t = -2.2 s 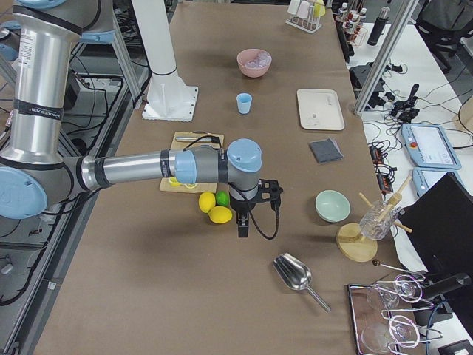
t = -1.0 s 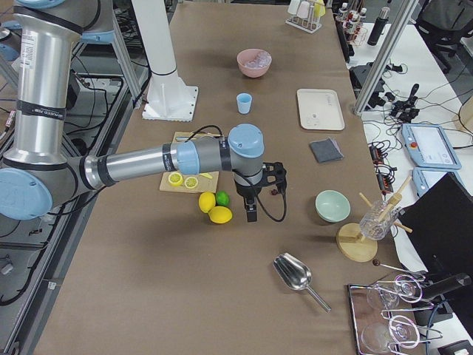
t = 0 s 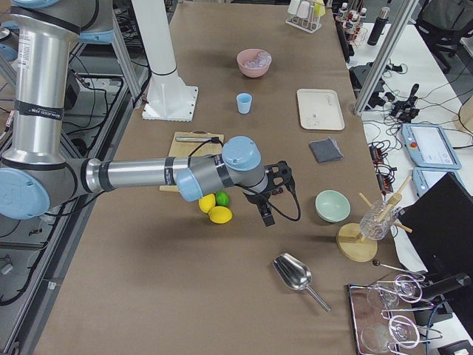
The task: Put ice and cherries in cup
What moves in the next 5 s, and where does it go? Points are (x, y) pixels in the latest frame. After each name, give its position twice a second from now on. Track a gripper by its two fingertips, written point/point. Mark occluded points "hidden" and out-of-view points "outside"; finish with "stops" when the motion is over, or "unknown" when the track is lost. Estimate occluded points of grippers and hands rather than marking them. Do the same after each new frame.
robot's left gripper: outside outside/(267, 4) (271, 21)/(267, 24) (268, 43)/(264, 47) (263, 56)/(260, 63) (260, 60)/(258, 68) stops
robot's right gripper: (262, 198)/(270, 221) (264, 184)/(268, 208) (264, 170)/(266, 194) stops

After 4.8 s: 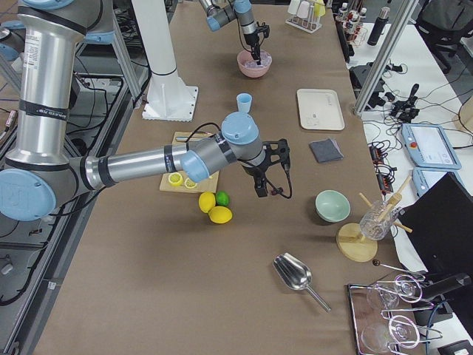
clear ice cube: (259, 64) (258, 65) (258, 67) (255, 72) (247, 85) (244, 87) (242, 89) hidden hidden hidden hidden
robot's left gripper: (259, 65)/(259, 67) (260, 61)/(259, 62) (260, 63)/(260, 64) (253, 77)/(254, 78) (246, 88)/(246, 89) (244, 90)/(244, 91) (241, 89)/(242, 92) (241, 80)/(240, 85) (247, 58)/(245, 65) (253, 54)/(249, 63) (254, 59)/(250, 67)

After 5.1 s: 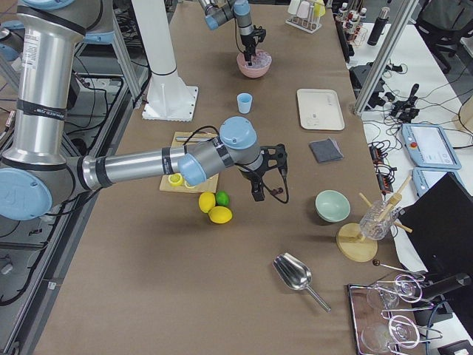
clear ice cube: (250, 65) (250, 65) (250, 65) (250, 65) (250, 65) (250, 65) (249, 65) (248, 60) (251, 59) (254, 57) (256, 58)
robot's left gripper: (254, 59)/(250, 67) (252, 60)/(248, 68) (249, 63)/(245, 71) (248, 64)/(244, 72) (248, 67)/(245, 72) (247, 68)/(246, 71) (247, 67)/(246, 69) (247, 63)/(245, 65) (247, 60)/(245, 62) (250, 61)/(248, 63) (257, 59)/(254, 61)

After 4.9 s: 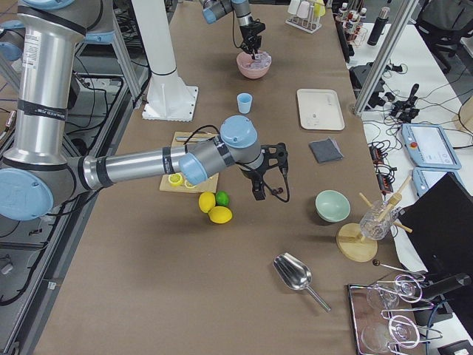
clear ice cube: (256, 56) (253, 66) (250, 75) hidden hidden hidden hidden hidden hidden hidden hidden
robot's left gripper: (256, 60)/(254, 62) (259, 62)/(257, 64) (253, 77)/(251, 78) (243, 89)/(242, 91) (242, 91)/(241, 93) (243, 90)/(240, 94) (244, 85)/(240, 90) (251, 64)/(247, 71) (264, 50)/(258, 59) (276, 44)/(267, 53) (281, 50)/(270, 58)

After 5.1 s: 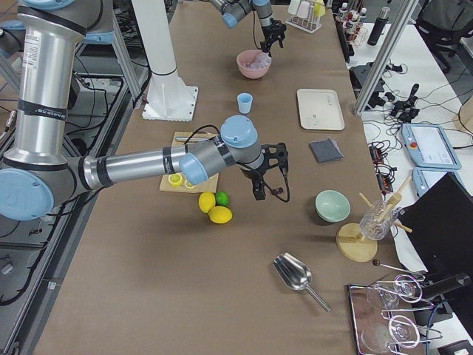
robot's left gripper: (281, 50)/(270, 58) (276, 49)/(266, 57) (263, 50)/(255, 58) (250, 56)/(245, 64) (246, 60)/(241, 68) (244, 61)/(240, 70) (245, 63)/(240, 71) (244, 65)/(241, 71) (243, 67)/(242, 69) (244, 63)/(243, 66) (248, 61)/(247, 63)

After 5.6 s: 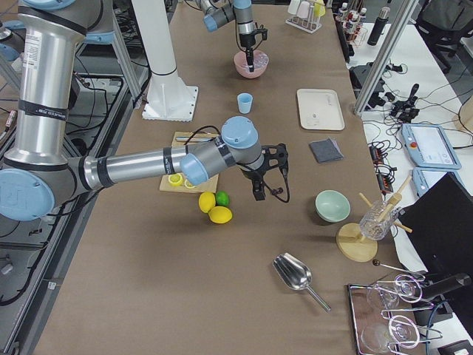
clear ice cube: (251, 70) (249, 77) (247, 85) (245, 91) hidden hidden hidden hidden hidden hidden hidden
robot's left gripper: (252, 71)/(252, 73) (249, 86)/(249, 88) (247, 92)/(247, 94) (247, 93)/(248, 94) (247, 92)/(248, 94) (246, 85)/(246, 90) (244, 65)/(243, 73) (250, 34)/(246, 44) (256, 8)/(251, 17) outside outside
robot's right gripper: (261, 172)/(263, 196) (261, 172)/(263, 196) (261, 172)/(263, 195) (261, 172)/(263, 195) (261, 172)/(263, 195) (261, 168)/(263, 192) (261, 143)/(261, 165) (259, 122)/(258, 140) (257, 112)/(254, 128) (253, 115)/(250, 129) (251, 127)/(251, 141)

